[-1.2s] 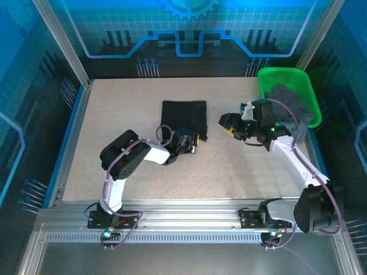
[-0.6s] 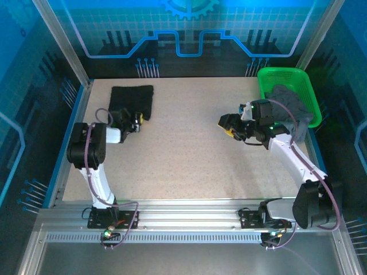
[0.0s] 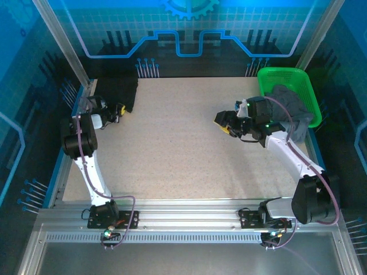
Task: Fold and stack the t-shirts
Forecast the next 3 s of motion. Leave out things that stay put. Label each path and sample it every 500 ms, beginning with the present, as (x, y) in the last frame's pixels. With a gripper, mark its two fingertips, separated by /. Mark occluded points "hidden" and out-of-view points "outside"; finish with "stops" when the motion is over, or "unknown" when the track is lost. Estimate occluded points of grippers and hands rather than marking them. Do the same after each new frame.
robot's left gripper: (124, 108)/(124, 108) (120, 98)/(125, 81) (99, 127)/(115, 111) (104, 150)/(124, 144) (104, 135)/(122, 128) (116, 129)/(135, 127) (115, 128)/(134, 125)
robot's right gripper: (214, 120)/(220, 126) (213, 102)/(225, 113) (230, 93)/(247, 102) (245, 141)/(266, 141) (243, 128)/(263, 128) stops

